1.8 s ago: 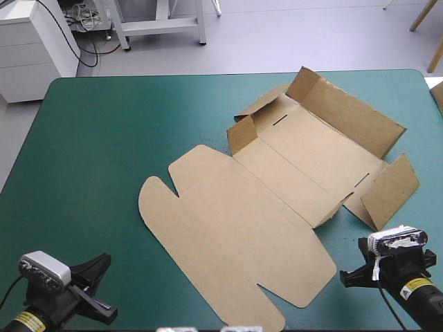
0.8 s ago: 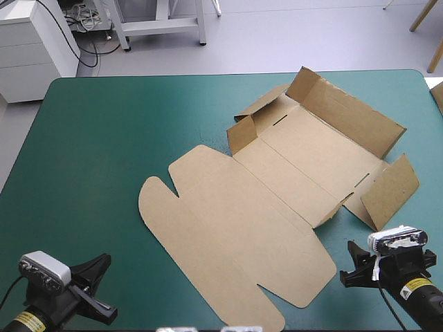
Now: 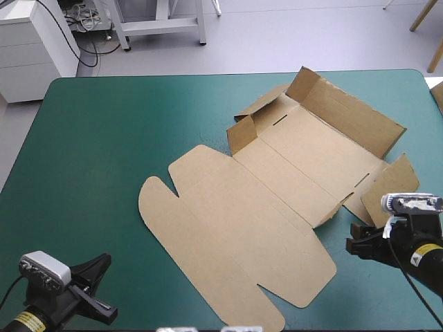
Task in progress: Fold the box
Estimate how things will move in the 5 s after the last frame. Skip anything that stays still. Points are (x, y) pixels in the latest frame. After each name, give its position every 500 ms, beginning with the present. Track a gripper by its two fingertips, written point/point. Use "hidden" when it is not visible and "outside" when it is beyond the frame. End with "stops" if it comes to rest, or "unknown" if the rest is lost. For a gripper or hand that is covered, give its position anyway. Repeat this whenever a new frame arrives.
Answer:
brown cardboard box: (278, 196) (278, 196) (278, 196) (269, 199) (272, 201) (250, 209) (224, 236) (239, 231) stops
right gripper: (352, 226)/(381, 223) (328, 207)/(357, 214) (318, 207)/(348, 217) (327, 205)/(338, 209) (325, 172)/(329, 172) (291, 159)/(294, 157) (243, 171)/(245, 168) (236, 170)/(236, 167) (234, 172)/(235, 154) (247, 142)/(257, 122) (270, 133)/(289, 111)

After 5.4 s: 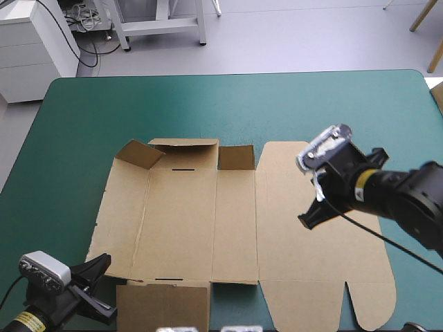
left gripper: (106, 255)/(109, 257) (106, 255)/(109, 257) (101, 252)/(116, 260) (97, 251)/(127, 266) (97, 236)/(127, 250) (125, 214)/(143, 223) (125, 189)/(135, 201) (117, 182)/(116, 199) (93, 178)/(93, 193) (96, 196)/(98, 212) (104, 212)/(112, 224)
right gripper: (315, 187)/(338, 164) (346, 240)/(364, 228) (353, 261)/(358, 258) stops

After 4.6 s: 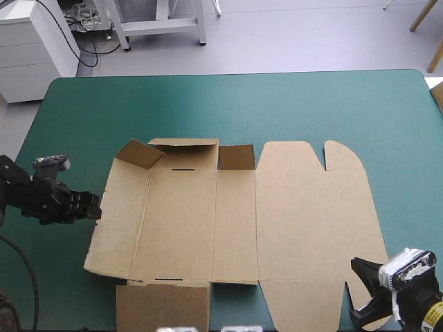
left gripper: (98, 199)/(100, 215) (105, 214)/(114, 225) (108, 221)/(115, 228) (105, 214)/(109, 222) (97, 199)/(101, 211) (95, 200)/(98, 215) (112, 221)/(123, 233) (133, 239)/(139, 243) (127, 221)/(131, 224) (127, 195)/(130, 199) (151, 164)/(153, 168)

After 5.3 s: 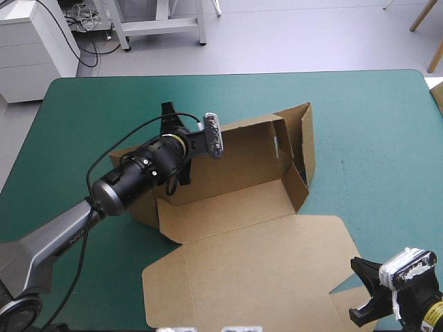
brown cardboard box: (242, 226) (245, 231) (249, 235) (250, 237) (250, 237) (252, 239) stops
left gripper: (170, 147)/(172, 151) (186, 147)/(188, 151) (203, 147)/(204, 151) (210, 147)/(211, 151) (210, 147)/(211, 152) (211, 148)/(213, 152) (212, 149)/(214, 153) stops
right gripper: (352, 261)/(356, 258) (348, 263)/(361, 255) (344, 265)/(366, 252) (347, 239)/(375, 225) (351, 196)/(383, 186) (345, 164)/(373, 156) (338, 133)/(363, 127) (333, 129)/(357, 124) (327, 131)/(353, 127) (327, 142)/(345, 139) (330, 157)/(336, 157)

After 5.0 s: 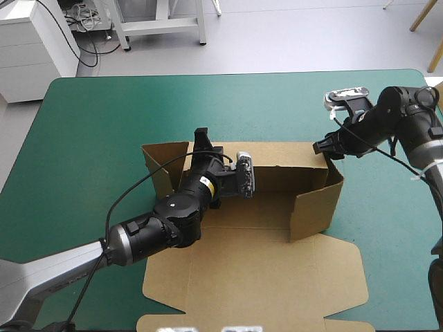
left gripper: (215, 150)/(217, 154) (215, 150)/(217, 154) (215, 150)/(217, 155) (216, 152)/(218, 156) (217, 152)/(218, 156) (218, 153)/(219, 158) (218, 154)/(219, 158) (221, 157)/(224, 176) (225, 159)/(228, 184) (229, 159)/(233, 189) (233, 160)/(237, 194)
right gripper: (330, 157)/(336, 157) (325, 180)/(329, 179) (319, 200)/(322, 197) (311, 200)/(314, 197) (301, 198)/(304, 195) (309, 183)/(327, 180) (309, 193)/(326, 188) (312, 186)/(320, 184) (311, 181)/(317, 179) (309, 177)/(315, 175) (307, 173)/(313, 171)

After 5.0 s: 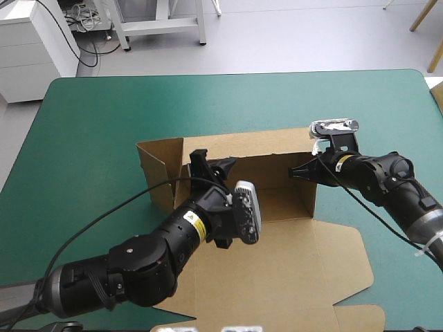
brown cardboard box: (253, 235) (255, 237) (264, 229) (272, 238) (269, 239) (269, 239) (269, 239) (274, 228) (279, 216) (292, 207) (298, 203)
left gripper: (233, 160)/(237, 194) (178, 131)/(195, 163) (157, 132)/(166, 170) (127, 205)/(131, 208) (116, 247)/(121, 250) (117, 253)/(120, 257) (117, 254)/(120, 257) (117, 254)/(120, 257) (117, 254)/(120, 257) (112, 250)/(129, 263) (111, 248)/(135, 266)
right gripper: (307, 173)/(313, 171) (315, 164)/(321, 163) (313, 142)/(318, 141) (309, 150)/(314, 149) (307, 154)/(315, 152) (321, 132)/(345, 130) (310, 173)/(330, 170) (319, 162)/(332, 160) (329, 151)/(335, 149) (352, 145)/(358, 144) (364, 143)/(370, 142)

